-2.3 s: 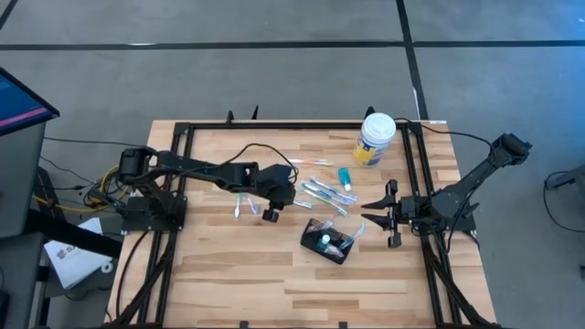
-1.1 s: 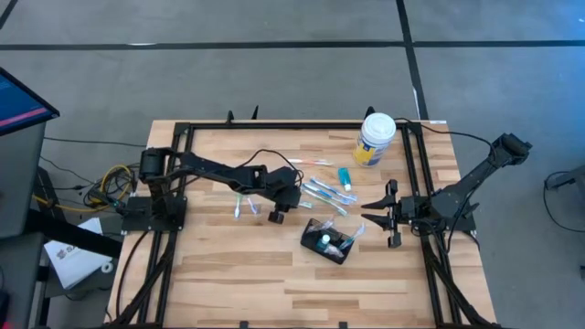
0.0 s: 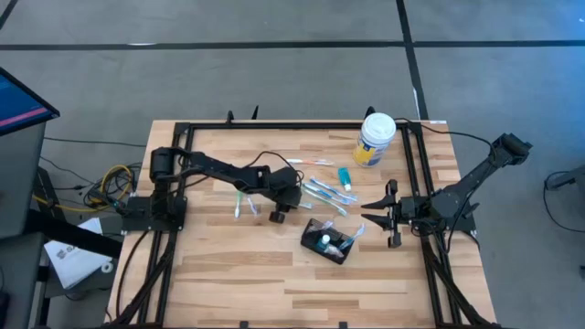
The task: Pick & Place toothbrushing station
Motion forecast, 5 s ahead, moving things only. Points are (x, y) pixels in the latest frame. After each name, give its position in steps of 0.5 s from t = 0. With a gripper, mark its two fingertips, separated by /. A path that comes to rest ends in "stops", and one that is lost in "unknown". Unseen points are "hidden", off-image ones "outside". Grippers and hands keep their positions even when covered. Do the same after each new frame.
teal and white toothbrush: (290, 200) (291, 203) (292, 198) (292, 199) (291, 199) (292, 206) (295, 213) (298, 219) (297, 225) (295, 231) (309, 237)
robot's left gripper: (297, 202)/(295, 208) (297, 204)/(296, 205) (298, 199)/(298, 200) (296, 197)/(296, 197) (293, 198)/(293, 198) (296, 206)/(296, 207) (301, 213)/(301, 214) (303, 216)/(303, 217) (302, 223)/(302, 224) (301, 229)/(300, 229) (315, 235)/(315, 236)

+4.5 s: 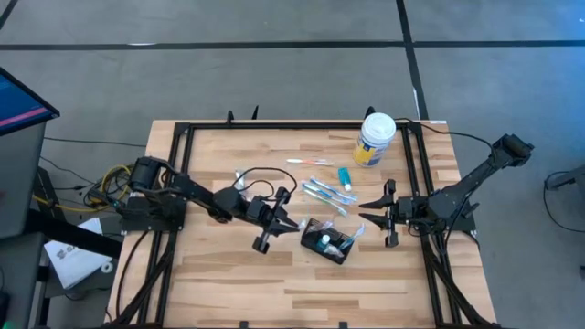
teal and white toothbrush: (295, 231) (309, 237) (314, 239) (318, 239) (321, 239) (321, 239) (320, 238) (319, 236) stops
robot's left gripper: (301, 229)/(300, 229) (315, 235)/(315, 236) (319, 238)/(319, 238) (321, 235)/(321, 235) (324, 236)/(324, 237) (325, 237)/(325, 238) (325, 237)/(324, 239) (321, 234)/(320, 236) (320, 232)/(320, 234) (314, 233)/(313, 235) (311, 230)/(311, 233)

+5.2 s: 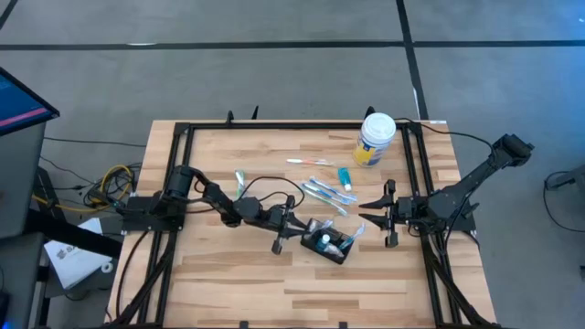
robot's left gripper: (311, 231)/(311, 233) (299, 224)/(297, 230) (281, 198)/(282, 204) (266, 189)/(268, 195) (267, 185)/(269, 191) (265, 185)/(265, 190) (257, 188)/(257, 194) (255, 201)/(252, 206) stops

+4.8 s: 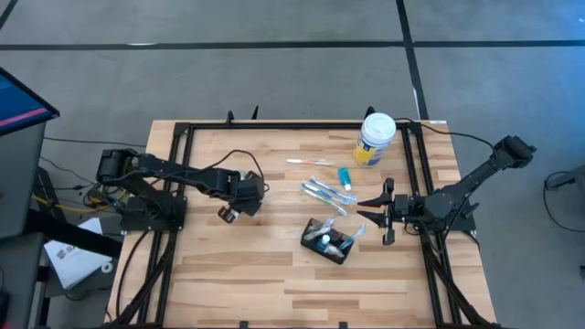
lavender and white toothbrush: (246, 192) (246, 192) (247, 193) (247, 193) (250, 194) (253, 196) (256, 196) (261, 203) (265, 211) (271, 219) (281, 225)
robot's left gripper: (250, 198)/(247, 202) (251, 200)/(248, 205) (252, 201)/(250, 204) (252, 202)/(252, 202) (254, 205)/(254, 205) (265, 203)/(265, 203) (271, 203)/(271, 203) (280, 207)/(280, 207) (283, 217)/(283, 217) (286, 227)/(286, 227) (296, 233)/(296, 233)

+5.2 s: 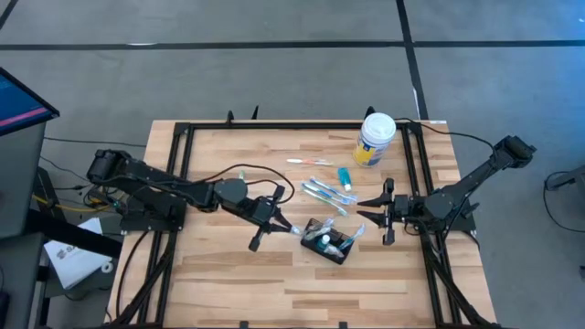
lavender and white toothbrush: (284, 228) (291, 231) (294, 234) (300, 237) (304, 238) (307, 238) (311, 239) stops
robot's left gripper: (297, 233)/(297, 233) (303, 235)/(303, 235) (305, 237)/(305, 237) (308, 238)/(308, 238) (312, 240)/(312, 240) (312, 238)/(312, 238) (313, 234)/(311, 239) (313, 221)/(311, 226) (305, 182)/(305, 186) (297, 163)/(298, 167) (290, 154)/(291, 158)

